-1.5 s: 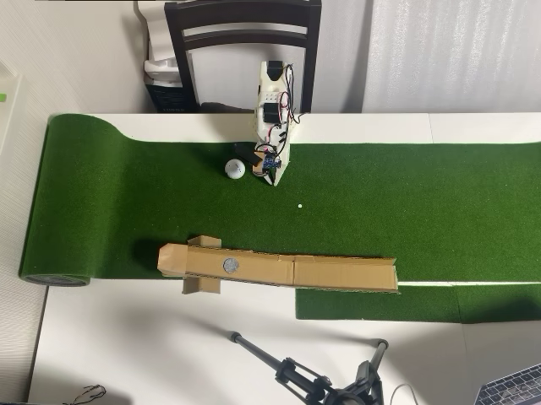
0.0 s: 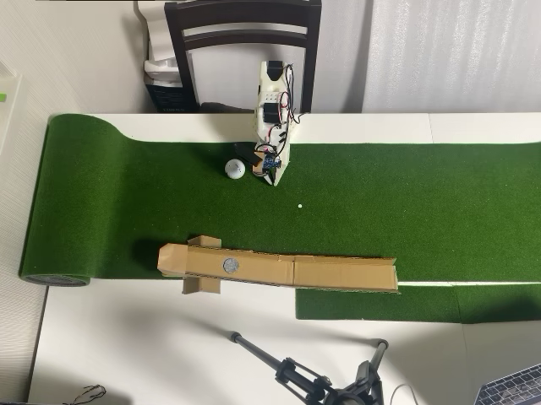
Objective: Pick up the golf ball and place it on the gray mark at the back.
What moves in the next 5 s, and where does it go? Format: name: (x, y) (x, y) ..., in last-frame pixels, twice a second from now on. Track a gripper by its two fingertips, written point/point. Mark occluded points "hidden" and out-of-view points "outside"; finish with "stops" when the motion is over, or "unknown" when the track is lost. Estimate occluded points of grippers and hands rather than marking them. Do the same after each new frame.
gripper: (271, 191)/(271, 191) (271, 191)/(271, 191) (271, 191)/(271, 191) (271, 191)/(271, 191) (271, 191)/(271, 191) (271, 191)/(271, 191) (271, 191)/(271, 191) (270, 191)/(270, 191) (270, 191)/(270, 191) (280, 190)/(283, 182) (285, 170)/(286, 150)

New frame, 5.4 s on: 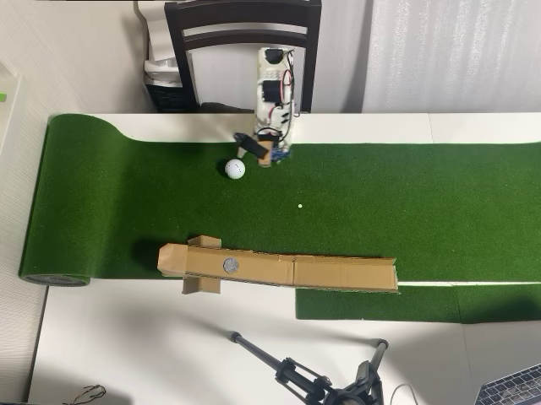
gripper: (273, 173)/(277, 151) (239, 167)/(253, 147) (243, 168)/(256, 146) (241, 173)/(254, 152) (243, 178)/(256, 157) (243, 184)/(255, 164) (243, 184)/(255, 164) (239, 181)/(249, 160) (241, 178)/(251, 156) (236, 184)/(246, 164) (240, 181)/(250, 161)

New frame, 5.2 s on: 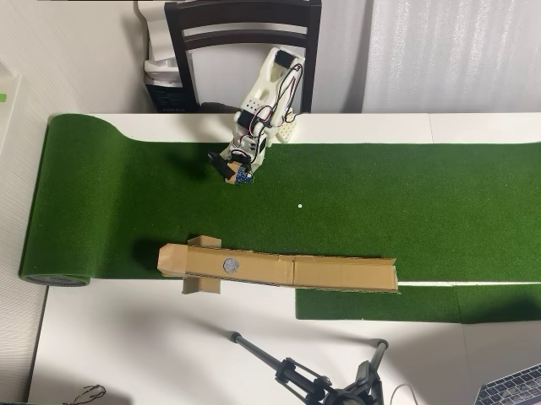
white golf ball: hidden hidden hidden hidden hidden hidden hidden (235, 193) (229, 220) (227, 241) (232, 245)
gripper: (240, 181)/(250, 161) (240, 181)/(250, 161) (238, 187)/(248, 167) (239, 186)/(248, 166) (241, 185)/(250, 165) (241, 186)/(247, 173) (239, 188)/(245, 176) (238, 205)/(239, 197) (231, 235)/(234, 226) (228, 258)/(231, 247) (235, 261)/(237, 251)

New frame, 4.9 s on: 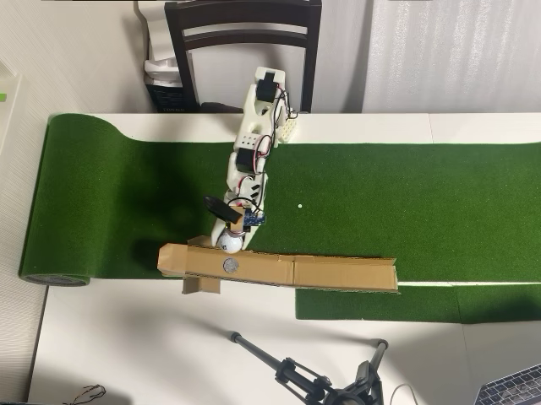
white golf ball: (231, 241) (238, 257) (242, 260) (243, 261) (243, 261) (293, 268) (410, 278) hidden hidden hidden hidden
gripper: (232, 257)/(234, 247) (240, 273)/(242, 262) (245, 276)/(246, 263) (248, 277)/(249, 264) (248, 277)/(249, 262) (247, 277)/(248, 257) (248, 274)/(249, 253) (248, 264)/(249, 239) (251, 208)/(252, 190) (260, 149)/(259, 146) (268, 158)/(265, 158)

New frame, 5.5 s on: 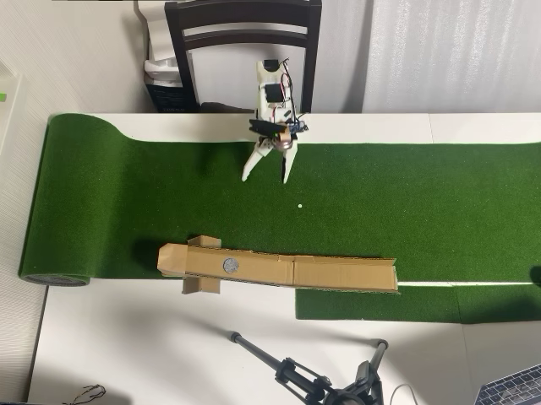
gripper: (281, 185)/(275, 182) (280, 188)/(275, 179) (276, 181)/(274, 166) (276, 187)/(275, 172) (276, 190)/(275, 177) (279, 188)/(279, 184) stops

